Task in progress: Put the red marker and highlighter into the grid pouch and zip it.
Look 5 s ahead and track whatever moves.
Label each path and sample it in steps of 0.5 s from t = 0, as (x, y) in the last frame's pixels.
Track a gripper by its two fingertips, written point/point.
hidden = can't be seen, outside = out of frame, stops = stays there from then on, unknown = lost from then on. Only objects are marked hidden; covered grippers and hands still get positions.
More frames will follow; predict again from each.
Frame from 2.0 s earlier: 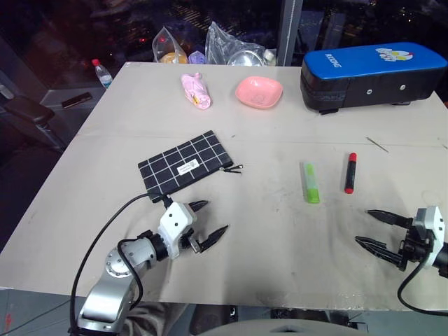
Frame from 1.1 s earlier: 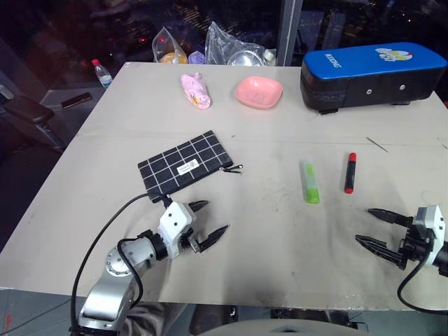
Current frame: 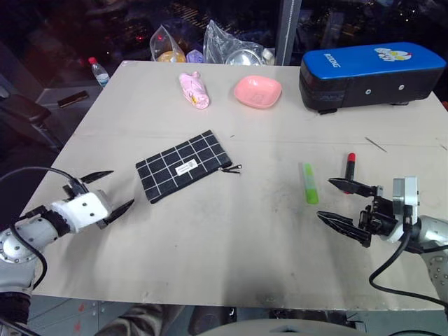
black grid pouch: (186, 166) (187, 166) (196, 160) (201, 158) (204, 156) (218, 150) (245, 148) (249, 150) (248, 151) (251, 147) (253, 144)
left gripper: (114, 171)/(135, 199) (150, 160)/(168, 192) (178, 148)/(189, 178) (192, 149)/(197, 171) (204, 157)/(205, 164) (217, 155)/(219, 159) (236, 152)/(239, 156) (241, 156)/(244, 160) (241, 156)/(243, 160) (243, 150)/(246, 154) (246, 144)/(249, 148)
right gripper: (316, 213)/(328, 180) (319, 206)/(333, 174) (321, 200)/(339, 171) (324, 200)/(342, 173) (323, 199)/(342, 173) (310, 178)/(332, 154) (287, 150)/(311, 133) (277, 146)/(293, 137) (275, 136)/(279, 131) (270, 138)/(273, 134) (266, 140)/(268, 136)

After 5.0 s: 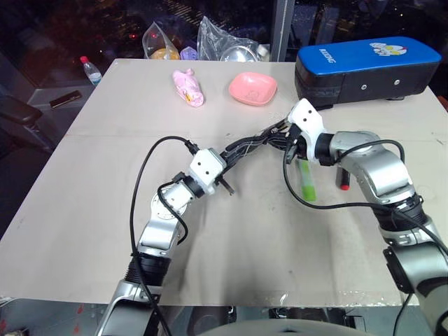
black grid pouch: (253, 144) (258, 142) (260, 141) (262, 141) (262, 144) (265, 143) (265, 142) (265, 141) (264, 141) (264, 141) (275, 148)
green highlighter: (310, 182) (310, 182) (310, 182) (310, 182) (310, 182) (310, 182) (310, 182) (310, 182) (310, 180) (309, 172) (308, 166)
left gripper: (246, 144)/(249, 148) (250, 144)/(253, 147) (251, 142)/(254, 145) (252, 143)/(255, 146) (252, 148)/(255, 152) (254, 151)/(257, 154) (253, 148)/(255, 152) (251, 146)/(253, 150) (250, 144)/(252, 149) (250, 146)/(252, 150) (261, 152)/(262, 156)
right gripper: (266, 140)/(268, 136) (258, 142)/(260, 138) (253, 144)/(255, 141) (257, 142)/(260, 136) (285, 127)/(294, 114) (285, 137)/(296, 129) (288, 158)/(305, 149) (290, 179)/(314, 169) (297, 193)/(320, 184) (315, 190)/(325, 183) (314, 178)/(320, 169)

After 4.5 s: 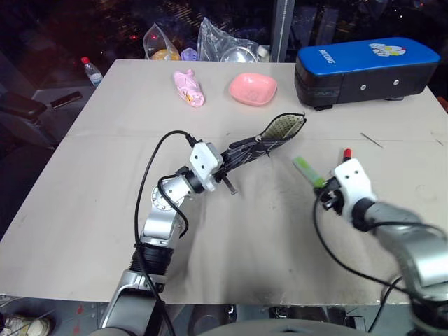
black grid pouch: (264, 141) (275, 148) (285, 155) (291, 159) (284, 151) (280, 149) (280, 149) (289, 151) (293, 156) (295, 155) (296, 158)
green highlighter: (309, 172) (308, 166) (307, 159) (301, 158) hidden hidden hidden hidden hidden hidden hidden
red and black marker: (350, 173) (350, 173) (350, 173) (350, 173) (350, 173) (353, 168) (360, 145) (335, 141) hidden hidden hidden
left gripper: (250, 146)/(252, 150) (261, 152)/(262, 156) (271, 158)/(272, 162) (276, 161)/(277, 165) (266, 152)/(268, 156) (263, 150)/(265, 154) (264, 150)/(266, 155) (273, 154)/(274, 159) (278, 160)/(279, 165) stops
right gripper: (315, 190)/(325, 183) (314, 178)/(320, 169) (313, 165)/(316, 156) (312, 163)/(316, 149) (333, 171)/(357, 157) (339, 179)/(357, 169) (366, 163)/(374, 155) (343, 148)/(344, 136) (312, 150)/(311, 143) (328, 146)/(339, 106) (286, 190)/(300, 170)

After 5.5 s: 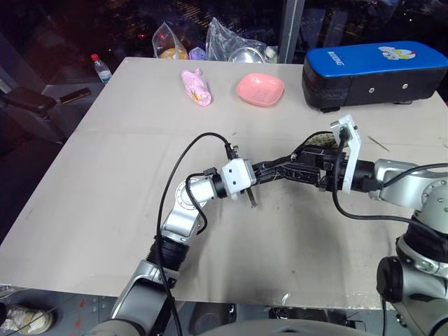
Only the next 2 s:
black grid pouch: (298, 158) (298, 158) (305, 162) (303, 159) (283, 156)
left gripper: (283, 165)/(285, 169) (283, 164)/(285, 168) (287, 163)/(288, 167) (284, 156)/(286, 160) (258, 136)/(267, 158)
right gripper: (277, 170)/(290, 157) (286, 166)/(288, 162) (318, 167)/(320, 164) (354, 157)/(355, 153) (341, 160)/(367, 139)

